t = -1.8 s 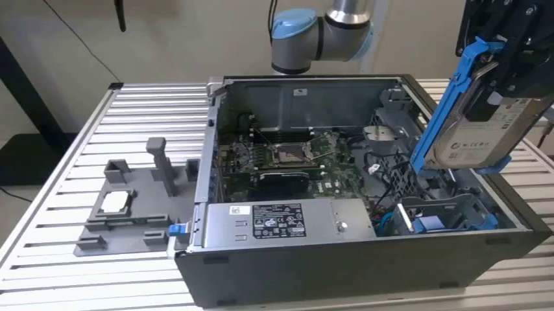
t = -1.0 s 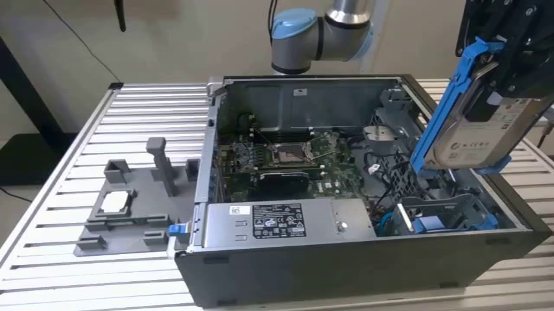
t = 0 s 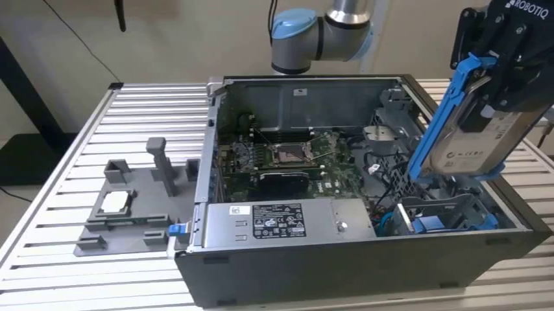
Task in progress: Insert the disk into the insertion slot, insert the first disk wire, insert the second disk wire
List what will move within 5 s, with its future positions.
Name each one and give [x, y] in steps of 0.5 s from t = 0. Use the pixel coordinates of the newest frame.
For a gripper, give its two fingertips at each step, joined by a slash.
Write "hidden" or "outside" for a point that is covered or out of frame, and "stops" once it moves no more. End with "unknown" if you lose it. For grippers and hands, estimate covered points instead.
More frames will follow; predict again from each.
hard disk in blue caddy: [478, 126] [477, 134] [475, 142] [473, 150] [472, 154] [470, 159] [468, 164] [467, 168] [465, 172] stops
gripper: [456, 118]/[468, 130] [456, 125]/[468, 138] [456, 133]/[468, 146] [455, 140]/[466, 154] [453, 145]/[465, 158] [451, 150]/[462, 164] [449, 155]/[461, 169] [449, 158]/[460, 172] [449, 161]/[460, 174] stops

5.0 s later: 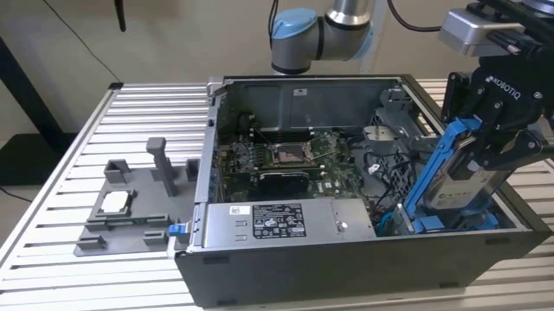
hard disk in blue caddy: [462, 175] [459, 176] [456, 177] [453, 180] [450, 185] [447, 188] [443, 199] [436, 220] [433, 227] [432, 231] [431, 232]
gripper: [446, 163]/[457, 177] [444, 163]/[455, 177] [441, 164]/[452, 177] [438, 167]/[448, 181] [435, 172]/[445, 185] [432, 177]/[442, 190] [432, 178]/[441, 191] [431, 177]/[442, 192] [431, 174]/[444, 192] [433, 170]/[446, 187] [439, 167]/[452, 184]

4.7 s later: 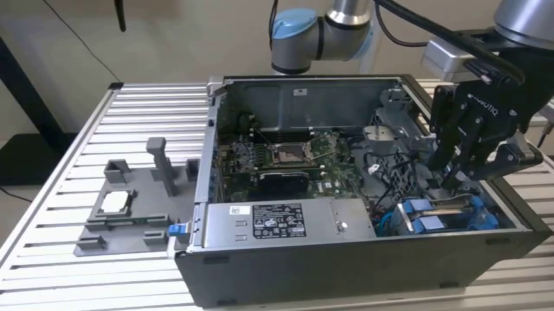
gripper: [435, 168]/[448, 185] [442, 166]/[455, 183] [447, 163]/[461, 179] [451, 158]/[466, 175] [450, 152]/[464, 168] [450, 150]/[465, 165] [453, 150]/[467, 166] [450, 152]/[465, 167] [449, 152]/[464, 167] [449, 152]/[464, 167] [454, 158]/[458, 162]

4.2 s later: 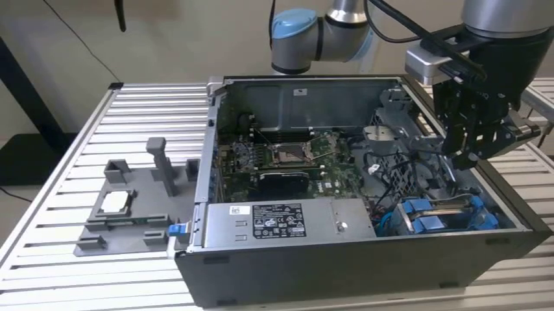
gripper: [449, 152]/[464, 167] [451, 155]/[462, 165] [454, 158]/[458, 162] [454, 158]/[458, 162] [454, 158]/[458, 162] [453, 160]/[458, 164] [452, 164]/[457, 169] [455, 169]/[459, 174] [455, 172]/[460, 177] stops

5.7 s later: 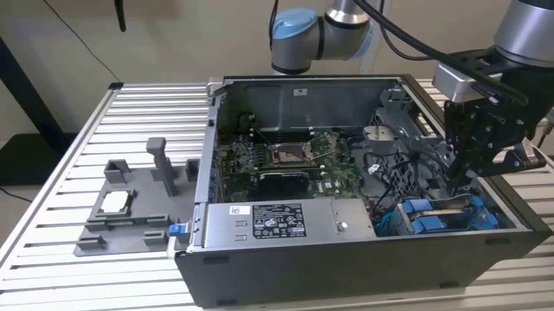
gripper: [454, 178]/[458, 183] [453, 179]/[457, 184] [453, 180]/[457, 185] [451, 182]/[456, 187] [451, 184]/[456, 189] [452, 188]/[456, 193] [453, 191]/[457, 196] stops

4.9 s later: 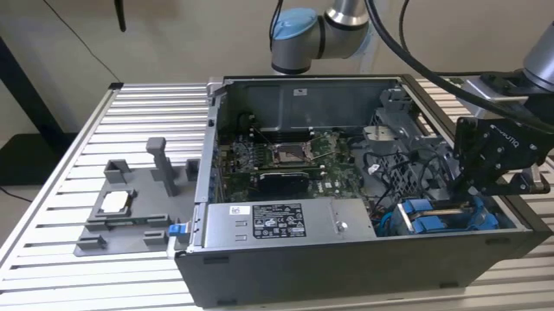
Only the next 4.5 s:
gripper: [455, 193]/[459, 198] [455, 194]/[458, 199] [455, 195]/[458, 200] [454, 196]/[458, 202] [454, 198]/[457, 203] [453, 197]/[457, 203] [455, 192]/[461, 202] [457, 188]/[465, 198] [460, 186]/[467, 196] [461, 183]/[468, 193]

